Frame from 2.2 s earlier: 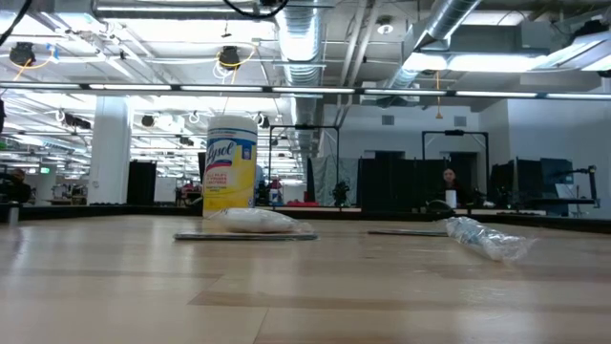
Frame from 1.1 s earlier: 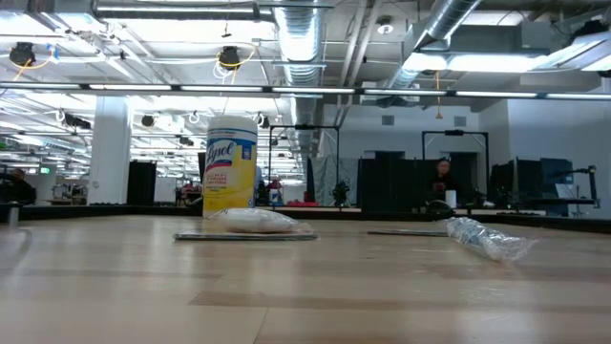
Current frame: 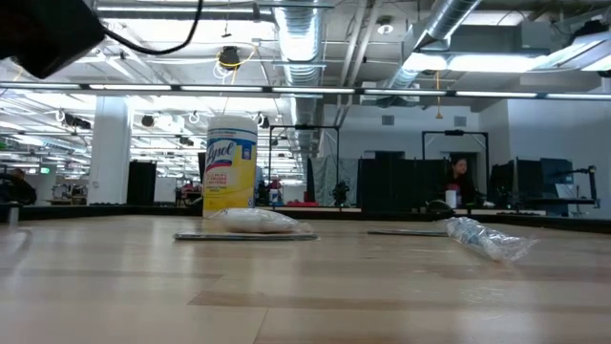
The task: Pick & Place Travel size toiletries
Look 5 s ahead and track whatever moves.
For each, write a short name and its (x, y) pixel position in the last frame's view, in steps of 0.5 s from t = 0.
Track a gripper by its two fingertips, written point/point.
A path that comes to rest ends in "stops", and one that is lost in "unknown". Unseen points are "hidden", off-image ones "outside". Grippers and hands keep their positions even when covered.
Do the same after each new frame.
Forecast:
flat dark toiletry in clear wrapper: (246, 236) (246, 236) (246, 236) (246, 236) (246, 236) (246, 236) (246, 236) (246, 236) (246, 236) (273, 236) (280, 236)
white plastic-wrapped packet: (259, 221) (259, 221) (259, 221) (259, 221) (259, 221) (259, 221) (269, 220) (284, 219) stops
robot's left gripper: outside outside (136, 2)/outside (294, 49)/(294, 49) (310, 108)/(310, 108) (254, 189)/(254, 189) (239, 218)/(239, 218) (243, 210)/(243, 210) (178, 236)/(178, 236) (215, 225)/(215, 225) (232, 216)/(232, 216)
robot's right gripper: outside outside outside outside outside/(375, 9) outside/(370, 35) (345, 12)/(347, 49) (348, 24)/(347, 44) (330, 94)/(324, 118) (334, 104)/(329, 125) (323, 115)/(321, 132)

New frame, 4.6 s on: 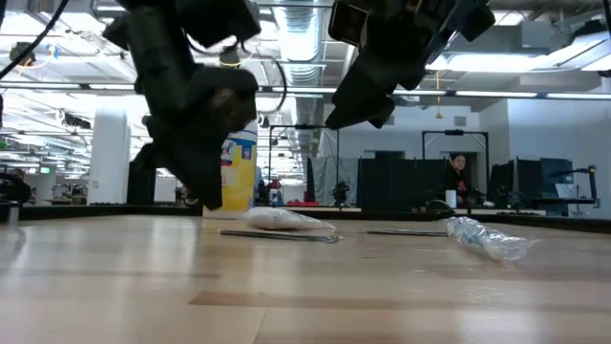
flat dark toiletry in clear wrapper: (280, 236) (280, 236) (280, 236) (289, 237) (305, 238) (311, 238) (313, 238) stops
robot's left gripper: (220, 210)/(220, 210) (232, 218)/(232, 218) (237, 219)/(237, 219) (250, 234)/(250, 234) (267, 205)/(267, 205) (269, 206)/(269, 206) (261, 231)/(261, 231) (267, 221)/(267, 221) (276, 214)/(276, 213) (275, 218)/(275, 218) (269, 234)/(269, 234)
robot's right gripper: (334, 105)/(329, 126) (321, 111)/(319, 130) (334, 123)/(332, 141) (347, 127)/(345, 145) (355, 127)/(352, 146) (358, 153)/(358, 171) (359, 142)/(361, 168) (363, 154)/(368, 180) (364, 155)/(368, 181) (365, 155)/(368, 181) (359, 160)/(364, 181)

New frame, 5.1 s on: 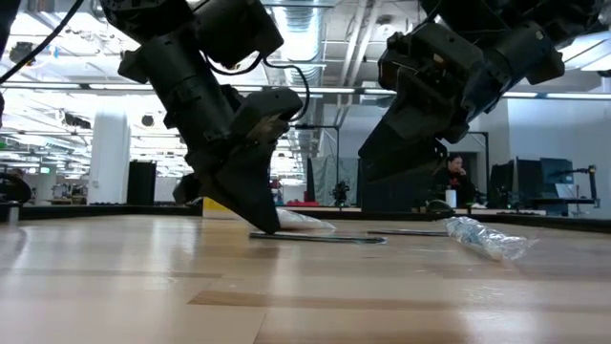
flat dark toiletry in clear wrapper: (318, 238) (309, 237) (309, 237) (309, 237) (309, 237) (309, 237) (310, 237) (312, 237) (314, 237) (309, 237) (305, 237)
robot's left gripper: (269, 239)/(270, 239) (284, 202)/(284, 202) (278, 213)/(278, 213) (269, 231)/(269, 231) (277, 226)/(278, 226) (280, 224)/(280, 224) (274, 249)/(274, 249) (291, 202)/(291, 202) (282, 218)/(282, 218) (261, 236)/(261, 236) (269, 218)/(269, 218)
robot's right gripper: (359, 159)/(364, 181) (359, 180)/(366, 199) (358, 179)/(364, 199) (360, 180)/(366, 199) (350, 206)/(356, 219) (352, 214)/(361, 222) stops

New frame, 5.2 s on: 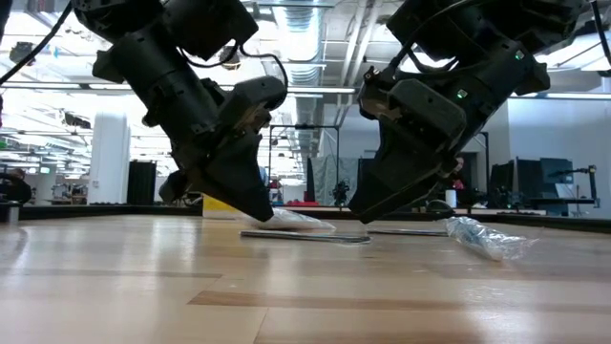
flat dark toiletry in clear wrapper: (305, 237) (309, 233) (309, 237) (309, 237) (312, 237) (317, 237) stops
robot's left gripper: (269, 220)/(269, 220) (263, 237)/(263, 237) (274, 225)/(274, 225) (277, 226)/(277, 226) (280, 233)/(280, 233) (278, 247)/(278, 247) (289, 221)/(289, 221) (284, 237)/(284, 237) (288, 229)/(288, 229) stops
robot's right gripper: (349, 212)/(360, 222) (349, 212)/(360, 222) (351, 228)/(361, 238) (343, 230)/(355, 237) stops

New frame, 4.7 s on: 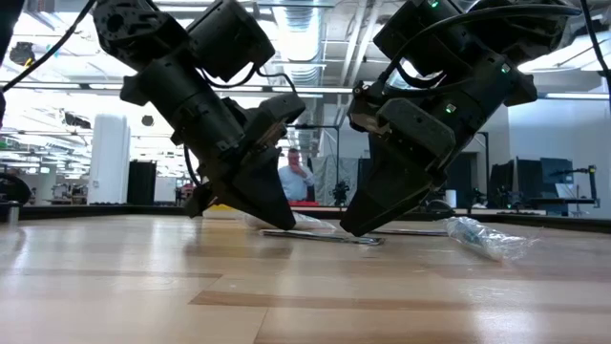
robot's right gripper: (341, 230)/(353, 236) (342, 231)/(354, 237) (342, 230)/(354, 236) (341, 230)/(353, 236) (342, 230)/(353, 236) (342, 231)/(353, 237) (343, 232)/(354, 237) (343, 232)/(354, 237) (344, 231)/(352, 238) (341, 225)/(347, 237) (332, 217)/(340, 231)

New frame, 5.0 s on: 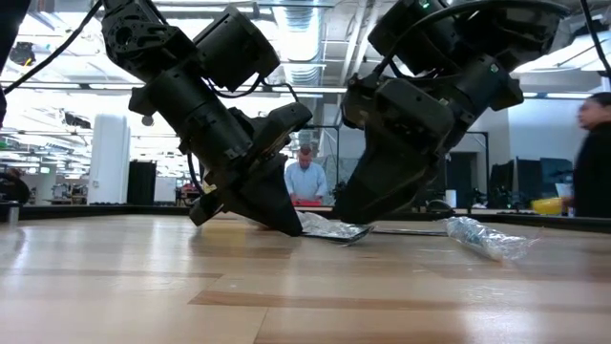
flat dark toiletry in clear wrapper: (323, 231) (324, 229) (328, 226) (334, 220) (343, 202) (351, 184) (323, 93) hidden hidden hidden hidden
robot's left gripper: (296, 237)/(297, 237) (298, 235)/(298, 235) (317, 244)/(317, 244) (326, 241)/(326, 241) (323, 225)/(323, 225) (298, 137)/(298, 137) (238, 52)/(238, 52) outside outside outside outside
robot's right gripper: (332, 217)/(340, 231) (321, 210)/(333, 227) (322, 211)/(335, 229) (326, 230)/(338, 242) (335, 236)/(337, 238) (345, 220)/(345, 220) (299, 22)/(299, 22) outside outside outside outside

